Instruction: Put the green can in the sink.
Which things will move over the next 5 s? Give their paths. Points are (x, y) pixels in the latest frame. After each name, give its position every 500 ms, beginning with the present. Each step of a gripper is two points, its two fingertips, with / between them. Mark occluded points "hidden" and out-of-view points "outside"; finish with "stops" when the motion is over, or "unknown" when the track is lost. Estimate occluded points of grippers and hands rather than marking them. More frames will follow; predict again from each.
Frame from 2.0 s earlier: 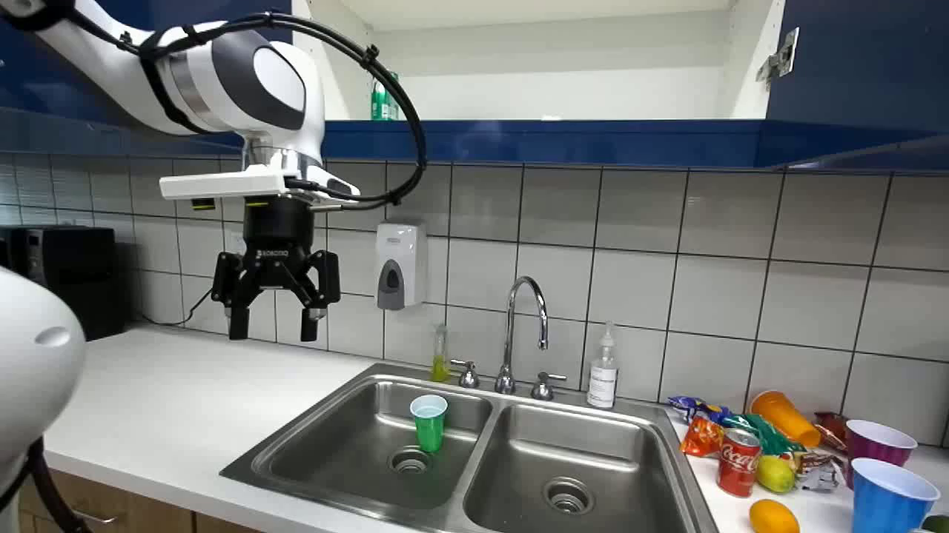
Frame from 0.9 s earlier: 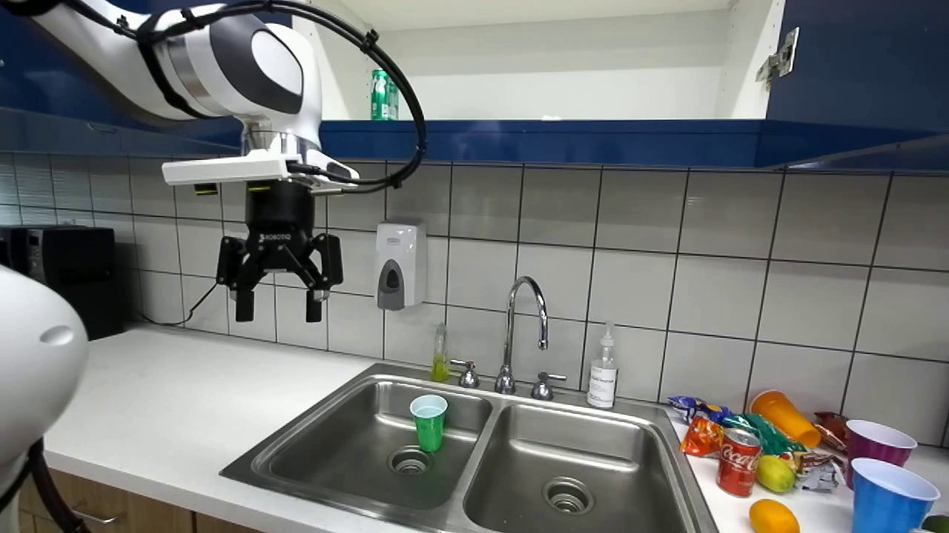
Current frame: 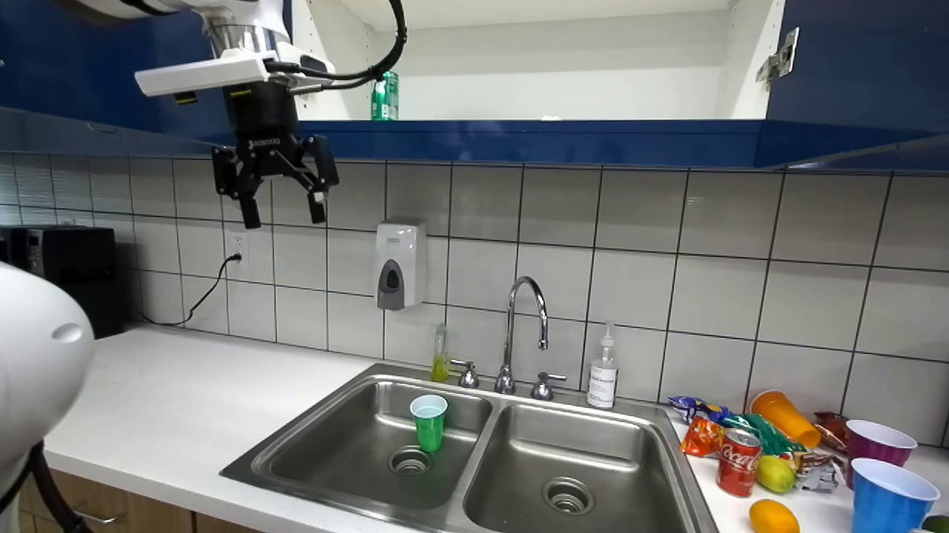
gripper: (320, 222)/(258, 229) (329, 167)/(270, 175) (338, 124)/(281, 132) (344, 90)/(290, 99) (357, 69)/(305, 78) (373, 62)/(325, 70) (387, 69)/(342, 77) (397, 79)/(354, 88) (402, 85)/(361, 92) stops

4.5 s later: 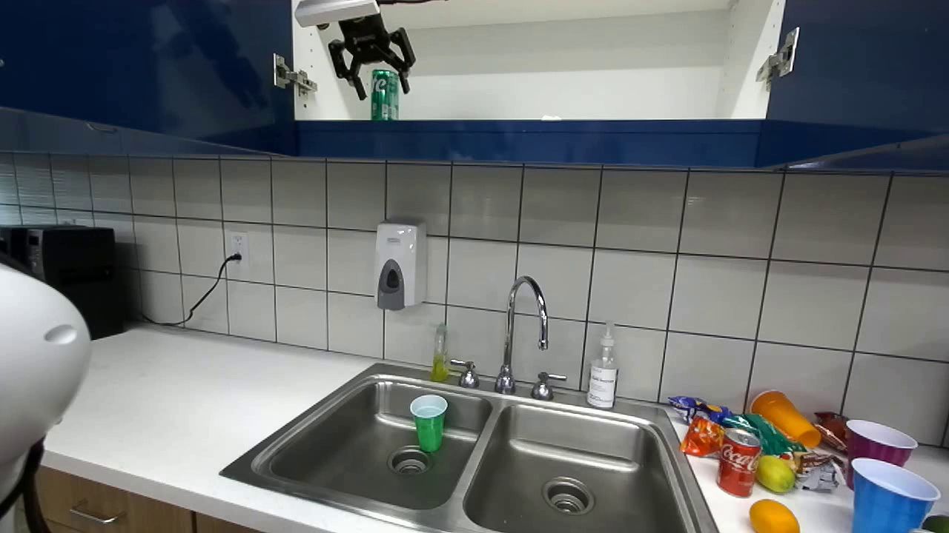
gripper: (406, 92)/(366, 99) (403, 90)/(363, 97) (403, 91)/(363, 98) (404, 96)/(364, 103) (403, 97)/(364, 104) (404, 97)/(365, 105) (403, 99)/(369, 106) (400, 102)/(374, 107) (404, 102)/(378, 107) (416, 101)/(390, 106) (415, 88)/(388, 94)

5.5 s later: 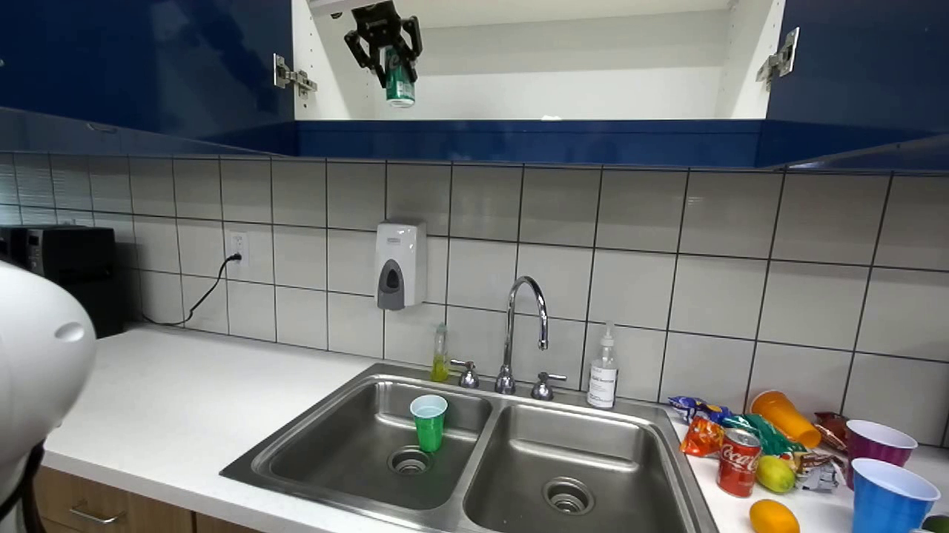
green soda can: (399, 77) (398, 73) (389, 68) (375, 61) (361, 82) (348, 105) (342, 156) (339, 206) (341, 259) (349, 303) (359, 340)
gripper: (414, 80)/(388, 86) (413, 76)/(386, 83) (405, 71)/(377, 78) (393, 65)/(364, 72) (375, 71)/(344, 79) (366, 108)/(334, 115) (362, 161)/(328, 167) (356, 211)/(322, 216) (361, 266)/(326, 268) (365, 310)/(330, 312) (376, 344)/(343, 346)

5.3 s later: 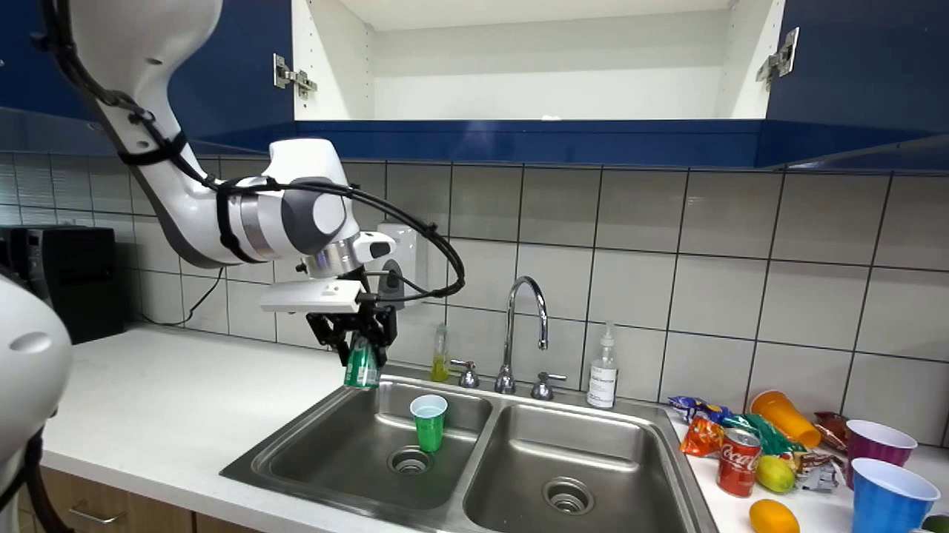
green soda can: (365, 358) (369, 378) (371, 382) (371, 382) (371, 382) (371, 382) (371, 382) (371, 384) (372, 391) (373, 401) (375, 412)
gripper: (381, 362)/(348, 363) (387, 385)/(354, 386) (387, 383)/(355, 385) (387, 383)/(355, 385) (387, 383)/(355, 385) (387, 383)/(355, 385) (387, 383)/(355, 385) (387, 384)/(355, 385) (386, 389)/(354, 389) (383, 406)/(352, 406) (390, 412)/(359, 412)

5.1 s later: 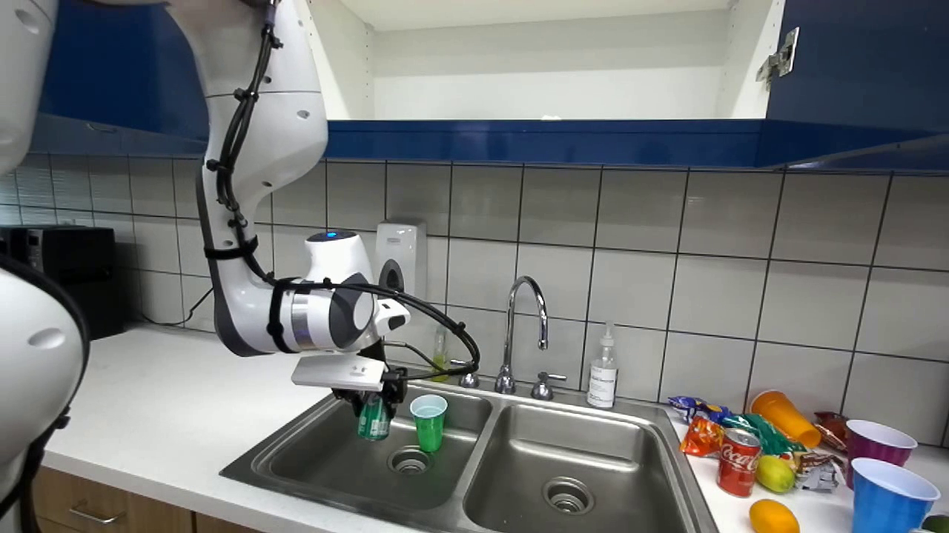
green soda can: (375, 413) (371, 436) (373, 454) (374, 463) (376, 455) stops
gripper: (390, 414)/(360, 413) (385, 435)/(356, 437) (388, 456)/(360, 457) (389, 463)/(362, 464) (390, 453)/(365, 454) (387, 450)/(362, 452) (386, 454)/(361, 455) (390, 457)/(352, 459) (389, 453)/(352, 455) (391, 435)/(354, 437) (389, 422)/(351, 423)

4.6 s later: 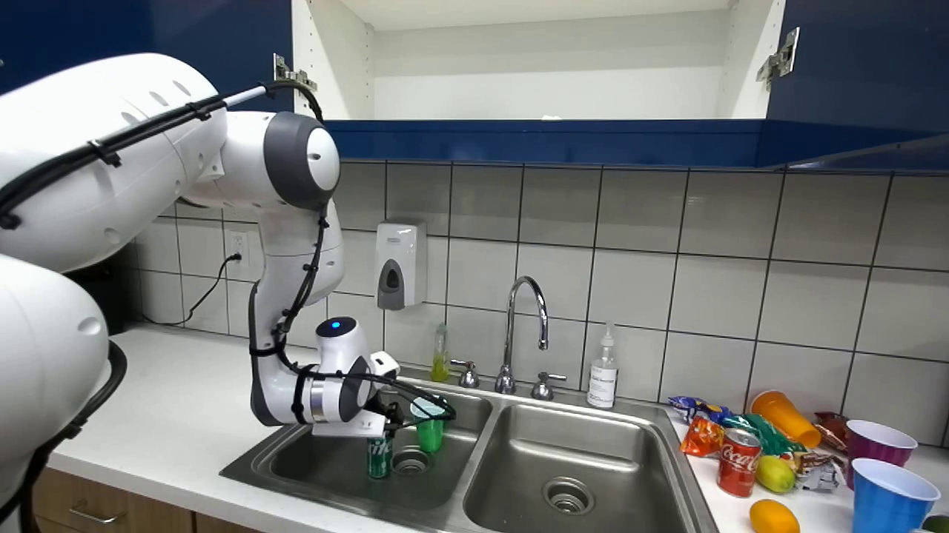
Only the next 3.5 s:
gripper: (391, 433)/(354, 435) (389, 418)/(351, 420) (376, 431)/(335, 430) (353, 470)/(306, 468) (335, 476)/(287, 473) stops

